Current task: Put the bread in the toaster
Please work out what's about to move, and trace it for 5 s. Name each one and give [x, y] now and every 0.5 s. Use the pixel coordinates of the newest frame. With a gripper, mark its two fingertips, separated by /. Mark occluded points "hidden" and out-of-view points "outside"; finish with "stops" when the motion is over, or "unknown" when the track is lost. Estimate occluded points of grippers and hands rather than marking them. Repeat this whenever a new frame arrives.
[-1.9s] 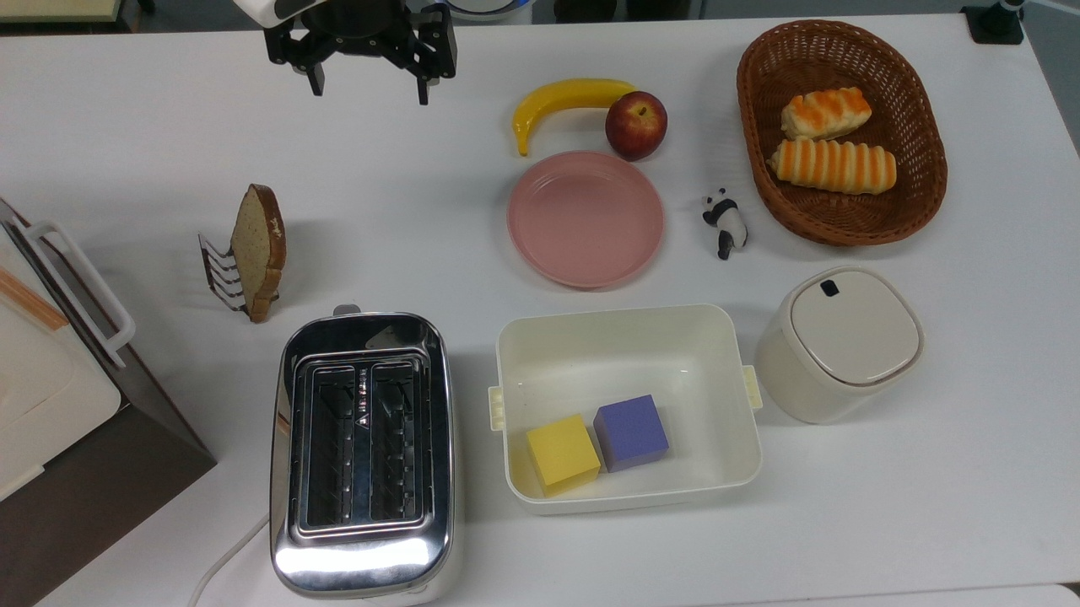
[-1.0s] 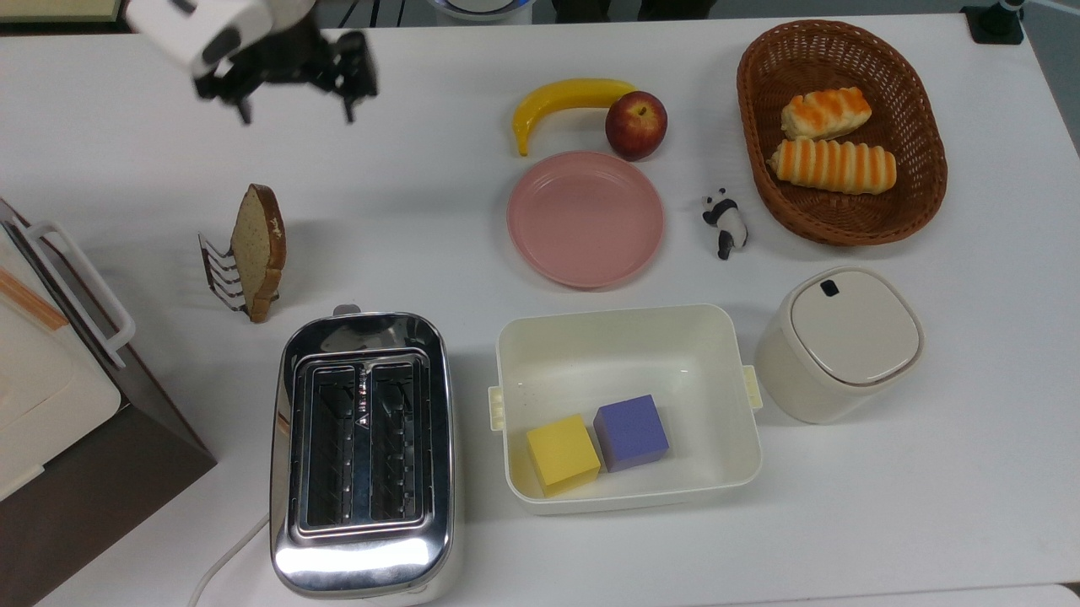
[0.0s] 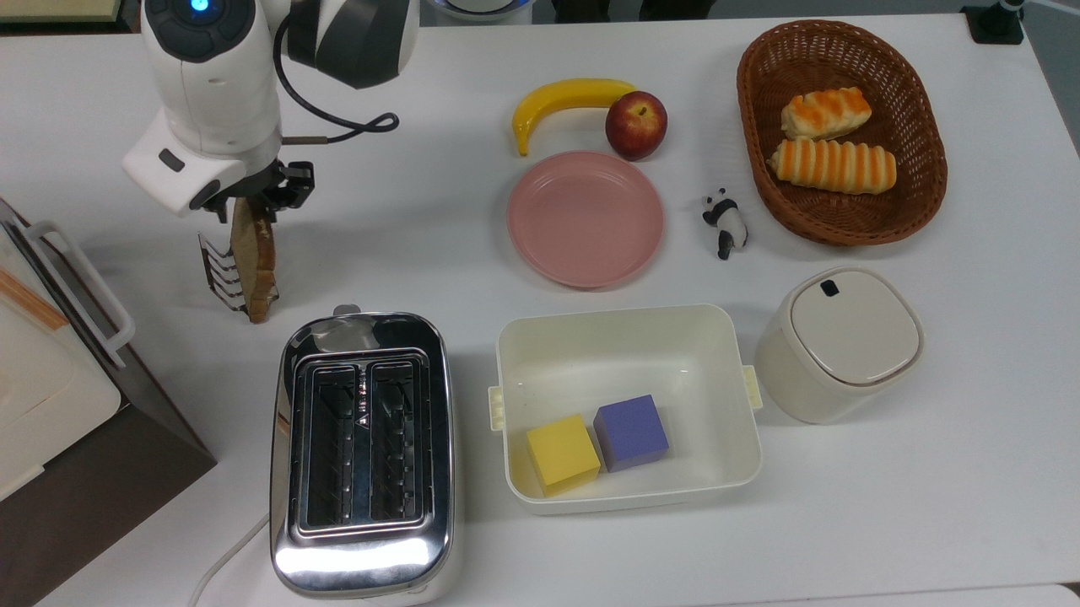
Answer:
gripper: [224, 213]/[275, 213] [215, 217]/[285, 216] [214, 223]/[295, 221] [221, 241]/[301, 238] [238, 257]/[298, 256] [228, 249]/[293, 248] [220, 192]/[299, 186] [244, 204]/[298, 199] [244, 200]/[290, 196] [241, 195]/[292, 190] [252, 189]/[285, 186]

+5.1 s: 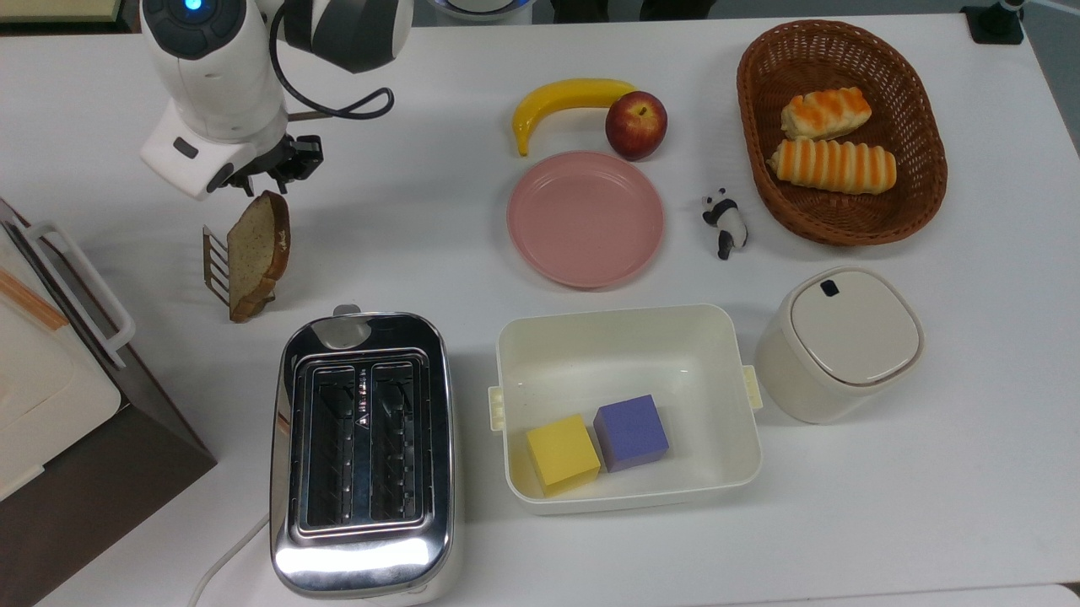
slice of bread: [258, 256] [258, 256] [252, 259] [236, 256] [196, 252] [212, 286] [274, 344] [379, 400] [410, 389] [408, 386] [405, 434]
gripper: [252, 188]/[283, 185] [224, 193]/[298, 187] [238, 204]/[286, 200] [254, 203]/[267, 202] [183, 178]/[196, 178] [205, 191]/[215, 191] [297, 274]/[308, 273] [399, 324]/[410, 322] [410, 312]/[419, 310] [400, 304]/[426, 299] [377, 320]/[408, 315]

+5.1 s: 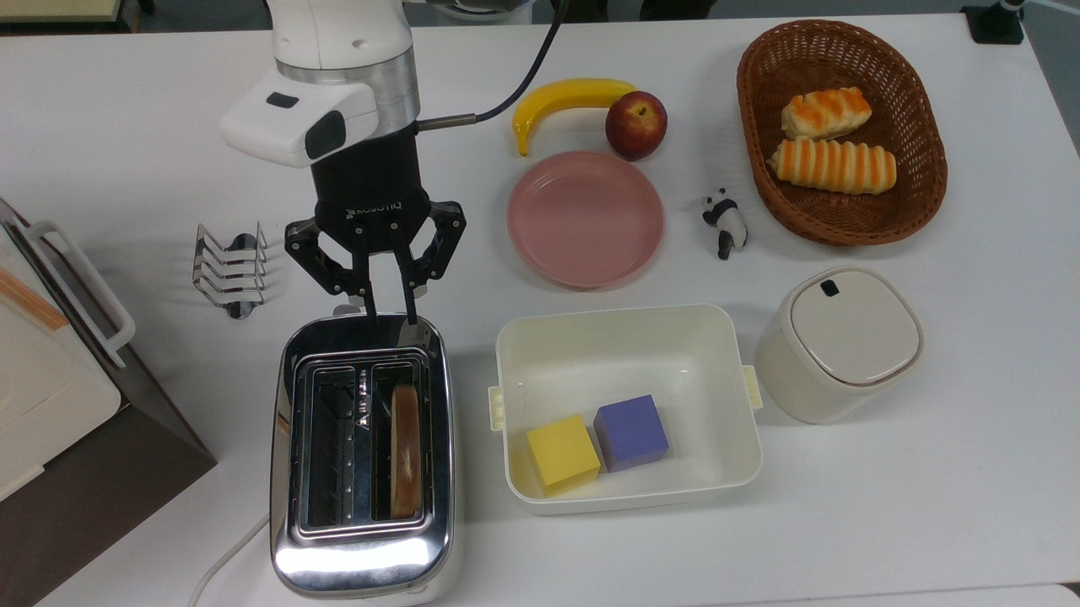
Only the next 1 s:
gripper: [374, 322]/[408, 317] [356, 283]/[438, 275] [364, 165]/[456, 171]

